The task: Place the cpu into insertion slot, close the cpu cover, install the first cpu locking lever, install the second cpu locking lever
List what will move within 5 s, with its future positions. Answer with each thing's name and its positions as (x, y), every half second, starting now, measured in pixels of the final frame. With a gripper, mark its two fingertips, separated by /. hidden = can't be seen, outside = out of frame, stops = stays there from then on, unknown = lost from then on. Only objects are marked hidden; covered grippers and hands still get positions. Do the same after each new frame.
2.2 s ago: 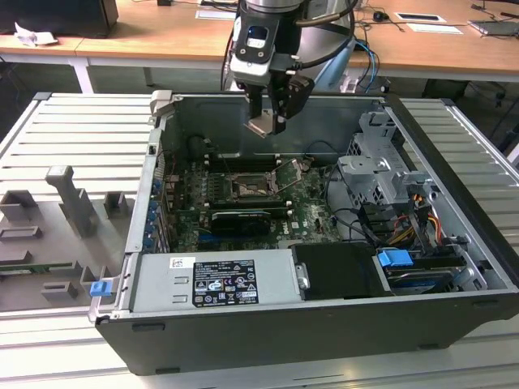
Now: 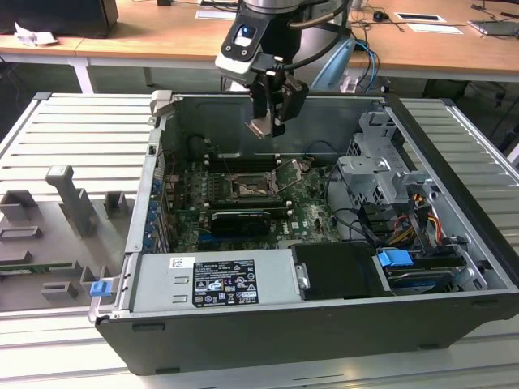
gripper: (276, 138)/(261, 123) (275, 139)/(262, 124) (275, 141)/(263, 124) (274, 142)/(264, 125) (274, 143)/(265, 126) (274, 144)/(265, 128) (274, 145)/(265, 128) stops

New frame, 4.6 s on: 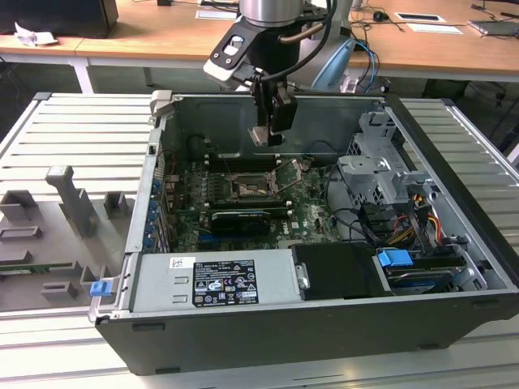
silver CPU chip: (264, 135) (264, 136) (263, 138) (263, 139) (263, 140) (263, 141) (263, 143) (262, 145) (261, 148) (261, 150) (260, 152)
gripper: (273, 148)/(264, 131) (273, 149)/(264, 132) (273, 150)/(264, 133) (273, 151)/(264, 135) (273, 152)/(264, 135) (272, 153)/(264, 137) (272, 155)/(264, 138) (272, 157)/(263, 140) (270, 160)/(263, 143) (269, 163)/(264, 145) (268, 165)/(264, 148)

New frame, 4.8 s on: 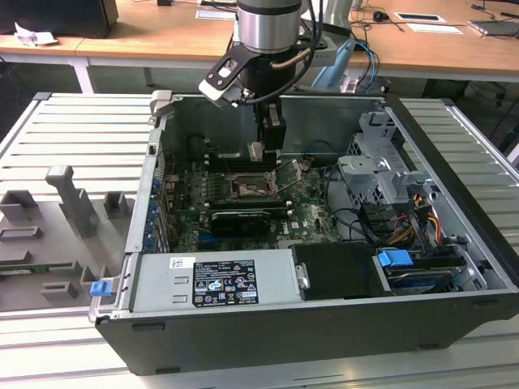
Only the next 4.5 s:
silver CPU chip: (260, 151) (260, 153) (259, 156) (259, 159) (258, 162) (257, 168) (256, 172) (254, 173) stops
gripper: (269, 164)/(264, 147) (268, 167)/(263, 149) (267, 169)/(263, 152) (265, 172)/(262, 154) (265, 175)/(262, 158) (263, 181)/(260, 164) (262, 184)/(259, 167) (260, 185)/(257, 168) stops

